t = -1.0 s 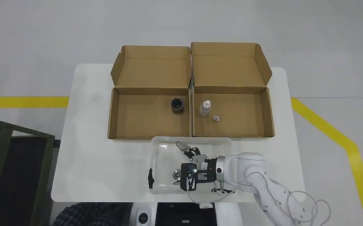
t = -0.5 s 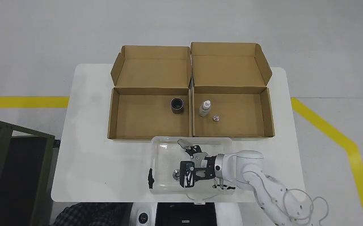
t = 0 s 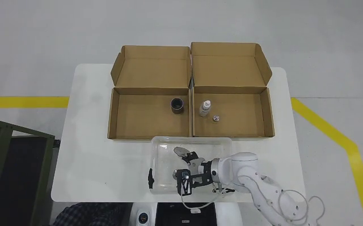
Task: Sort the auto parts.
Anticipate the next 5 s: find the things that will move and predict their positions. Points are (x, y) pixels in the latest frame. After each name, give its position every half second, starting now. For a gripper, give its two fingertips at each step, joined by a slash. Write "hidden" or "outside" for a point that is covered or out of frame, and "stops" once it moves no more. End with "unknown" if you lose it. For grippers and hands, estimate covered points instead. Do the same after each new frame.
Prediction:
silver cylindrical metal part: (177, 175) (177, 175) (177, 175) (175, 168) (172, 154) (172, 141) (177, 135) (174, 134) (171, 128) (169, 124) hidden
robot's right gripper: (178, 189)/(175, 150) (179, 192)/(174, 157) (176, 186)/(173, 164) (172, 176)/(171, 165) (167, 160)/(168, 149) (166, 148)/(168, 136) (171, 141)/(175, 128) (168, 140)/(171, 128) (165, 133)/(167, 122) (165, 128)/(165, 118) (166, 128)/(165, 119)

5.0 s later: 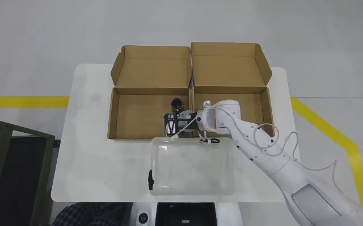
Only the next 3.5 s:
robot's right gripper: (166, 128)/(165, 119) (167, 132)/(166, 119) (164, 127)/(164, 108) (168, 125)/(173, 100) (198, 138)/(218, 101) (232, 142)/(263, 111) (250, 145)/(286, 117) (251, 145)/(287, 117)

